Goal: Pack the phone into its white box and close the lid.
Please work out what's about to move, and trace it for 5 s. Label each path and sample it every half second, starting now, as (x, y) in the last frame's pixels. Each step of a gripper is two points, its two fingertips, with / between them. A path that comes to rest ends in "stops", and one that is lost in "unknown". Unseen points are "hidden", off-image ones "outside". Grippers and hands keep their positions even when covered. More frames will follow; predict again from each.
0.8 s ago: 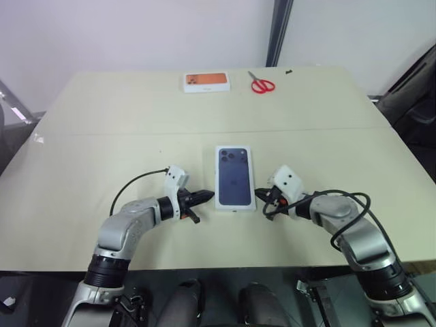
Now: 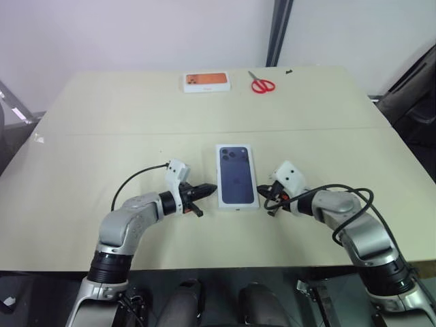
left gripper: (217, 186)/(216, 188) (217, 185)/(216, 187) (223, 181)/(222, 184) (226, 166)/(225, 169) (227, 162)/(225, 165) (225, 171)/(224, 174) (212, 173)/(211, 176) (215, 180)/(214, 182) (219, 170)/(218, 173) stops
right gripper: (256, 187)/(258, 190) (256, 176)/(258, 178) (250, 181)/(251, 184) (255, 163)/(256, 165) (246, 161)/(248, 163) (241, 168)/(243, 171) (250, 160)/(251, 163) (250, 166)/(251, 169) (256, 165)/(257, 168) stops

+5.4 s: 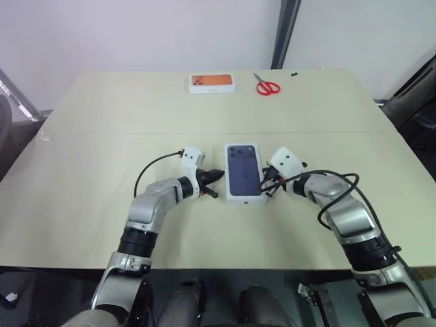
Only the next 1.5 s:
left gripper: (225, 171)/(223, 174) (228, 168)/(227, 171) (232, 165)/(231, 167) (233, 163)/(232, 166)
right gripper: (262, 170)/(262, 172) (256, 172)/(257, 174) (251, 174)/(252, 176) (248, 174)/(249, 177)

